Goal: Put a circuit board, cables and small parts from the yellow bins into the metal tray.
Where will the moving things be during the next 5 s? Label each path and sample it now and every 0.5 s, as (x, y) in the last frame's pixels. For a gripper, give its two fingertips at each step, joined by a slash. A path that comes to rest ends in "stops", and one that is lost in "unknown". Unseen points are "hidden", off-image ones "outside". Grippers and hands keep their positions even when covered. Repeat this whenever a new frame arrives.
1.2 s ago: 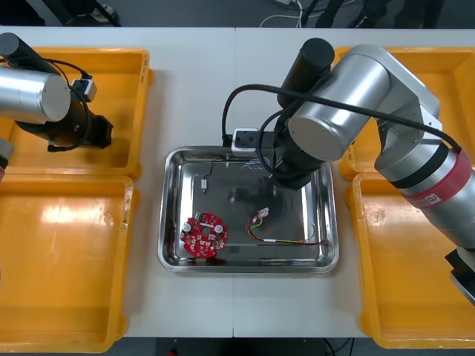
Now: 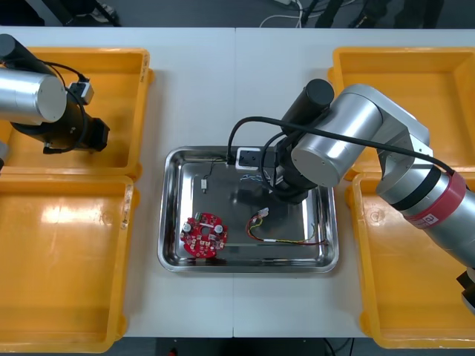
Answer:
small silver motor with wires: hidden hidden (86, 138) (108, 141) (137, 145) hidden hidden (212, 181) stops
robot's left gripper: (98, 144)/(93, 144) (91, 150)/(85, 149) (92, 142)/(86, 142) (109, 136)/(103, 136) (158, 143)/(152, 142) (198, 151)/(193, 151) (211, 168)/(205, 168) (214, 179)/(208, 178) (213, 179)/(207, 178) (221, 180)/(199, 177) (219, 180)/(198, 178)
robot's right gripper: (277, 180)/(277, 179) (280, 186)/(282, 164) (290, 192)/(290, 167) (311, 173)/(314, 147) (366, 137)/(378, 114) (410, 133)/(432, 119) (445, 153)/(473, 144) (452, 178)/outside (463, 187)/outside (462, 190)/outside (462, 184)/outside

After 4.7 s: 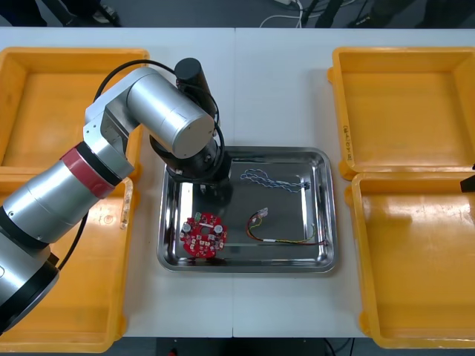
robot's left gripper: (220, 180)/(199, 177) (217, 180)/(194, 177) (207, 167)/(183, 164) (177, 141)/(151, 141) (126, 140)/(100, 140) (80, 166)/(53, 169) (48, 191)/(21, 194) (34, 210)/(6, 212) (29, 211)/(1, 212) stops

